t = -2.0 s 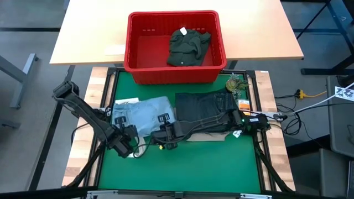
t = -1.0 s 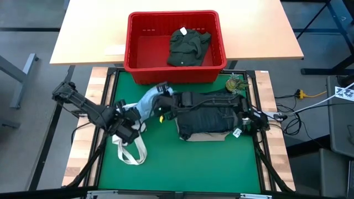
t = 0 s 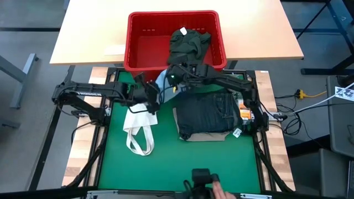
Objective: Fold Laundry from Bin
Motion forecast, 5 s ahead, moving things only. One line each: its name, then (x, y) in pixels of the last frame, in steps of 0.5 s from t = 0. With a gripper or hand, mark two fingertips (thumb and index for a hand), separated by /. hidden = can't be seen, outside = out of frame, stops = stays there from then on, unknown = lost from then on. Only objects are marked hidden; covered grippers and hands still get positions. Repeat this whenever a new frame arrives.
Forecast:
light blue folded jeans: (170, 88) (189, 84) (196, 85) (200, 89) (201, 96) (202, 103) (204, 110) (205, 113) stops
left gripper: (153, 94)/(155, 94) (169, 90)/(171, 90) (175, 90)/(177, 90) (178, 95)/(180, 95) (180, 103)/(182, 103) (181, 111)/(183, 111) (181, 119)/(184, 119) (178, 123)/(186, 123) (179, 116)/(186, 116) (179, 119)/(184, 119) (179, 123)/(183, 123)
right gripper: (178, 79)/(180, 78) (193, 75)/(195, 75) (201, 76)/(204, 76) (209, 84)/(211, 84) (216, 96)/(219, 96) (222, 107)/(225, 107) (223, 115)/(227, 114) stops
hand on the right: (213, 187)/(216, 181) (240, 196)/(243, 192) outside outside outside outside outside outside outside outside outside

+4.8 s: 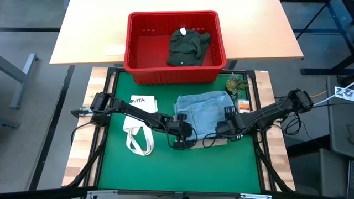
left gripper: (179, 124)/(184, 124) (178, 121)/(182, 121) (177, 113)/(181, 113) (177, 106)/(180, 106) (177, 105)/(180, 105) (177, 105)/(180, 105) (178, 111)/(181, 111) (178, 118)/(182, 118) (179, 123)/(183, 123) (179, 121)/(182, 121) (178, 112)/(181, 112)
right gripper: (225, 118)/(230, 117) (225, 114)/(228, 113) (223, 106)/(226, 106) (221, 99)/(225, 100) (223, 98)/(226, 98) (225, 96)/(228, 97) (227, 103)/(230, 104) (230, 113)/(233, 113) (232, 117)/(235, 118) (232, 116)/(234, 117) (229, 107)/(232, 108)

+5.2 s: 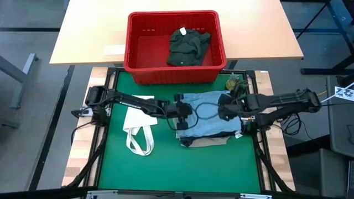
left gripper: (178, 107)/(181, 107) (178, 102)/(181, 102) (177, 101)/(180, 101) (164, 101)/(168, 101) (147, 94)/(149, 93) (144, 93)/(146, 91) stops
right gripper: (228, 102)/(231, 103) (225, 97)/(227, 98) (224, 97)/(227, 97) (223, 92)/(226, 92) (219, 80)/(222, 81) (212, 71)/(215, 72) (204, 63)/(207, 65) (193, 50)/(198, 54) (186, 43)/(192, 50) (184, 45)/(191, 52) (186, 49)/(190, 53)
hand on the right: outside outside outside outside outside outside (223, 188)/(232, 184) (219, 170)/(229, 166) (216, 151)/(226, 148) (216, 147)/(226, 143) (216, 149)/(224, 144)

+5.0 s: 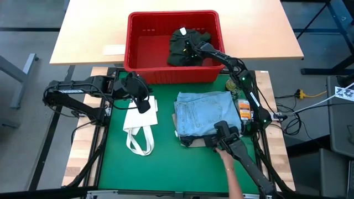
dark green button shirt: (188, 48) (188, 48) (185, 46) (182, 44) (179, 41) (183, 33) (188, 29) stops
left gripper: (145, 92)/(147, 91) (145, 92)/(147, 91) (145, 91)/(146, 90) (145, 90)/(146, 89) (144, 89)/(146, 88) (148, 80)/(150, 77) (160, 68)/(159, 62) (173, 64)/(169, 56) (178, 63)/(175, 55) (178, 61)/(176, 56) (174, 60)/(173, 57)
right gripper: (186, 49)/(190, 53) (187, 50)/(189, 52) (189, 44)/(190, 46) (190, 38)/(192, 40) (192, 31)/(193, 33) (201, 20)/(202, 22) (203, 10)/(203, 12) stops
hand on the right: (216, 149)/(224, 144) (219, 148)/(224, 145) (223, 151)/(228, 147) (228, 154)/(234, 151) (233, 157)/(240, 154) (250, 172)/(257, 168) (263, 186)/(269, 181) (265, 187)/(271, 182) stops

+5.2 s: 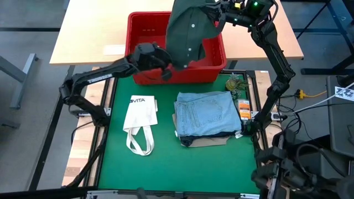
dark green button shirt: (190, 30) (181, 35) (174, 60) (173, 79) (175, 87) (173, 92) (177, 97) (185, 107) (188, 111) stops
left gripper: (171, 60)/(171, 57) (145, 57)/(145, 55) (127, 75)/(127, 73) (125, 87)/(125, 84) (129, 94)/(131, 92) (131, 101)/(133, 99) (137, 106)/(138, 105) (147, 118)/(149, 117) (149, 124)/(151, 124) (146, 125)/(148, 125) (144, 126)/(146, 126)
right gripper: (204, 8)/(204, 11) (204, 10)/(204, 12) (202, 41)/(203, 43) (199, 64)/(201, 66) (198, 77)/(200, 78) (194, 86)/(196, 88) (195, 93)/(197, 94) (199, 103)/(201, 105) (204, 110)/(204, 113) (205, 108)/(205, 115) (206, 105)/(207, 115)
hand on the right: (268, 184)/(274, 180) (263, 191)/(270, 186) outside outside outside outside outside outside outside outside outside

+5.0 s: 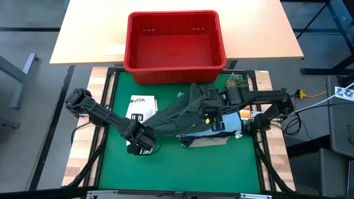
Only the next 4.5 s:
right gripper: (206, 105)/(207, 115) (209, 106)/(210, 114) (212, 108)/(213, 112) (220, 106)/(221, 112) (230, 106)/(231, 115) (228, 106)/(228, 116) (223, 106)/(223, 116) (220, 107)/(219, 116) (221, 109)/(220, 114) (221, 111)/(221, 113)

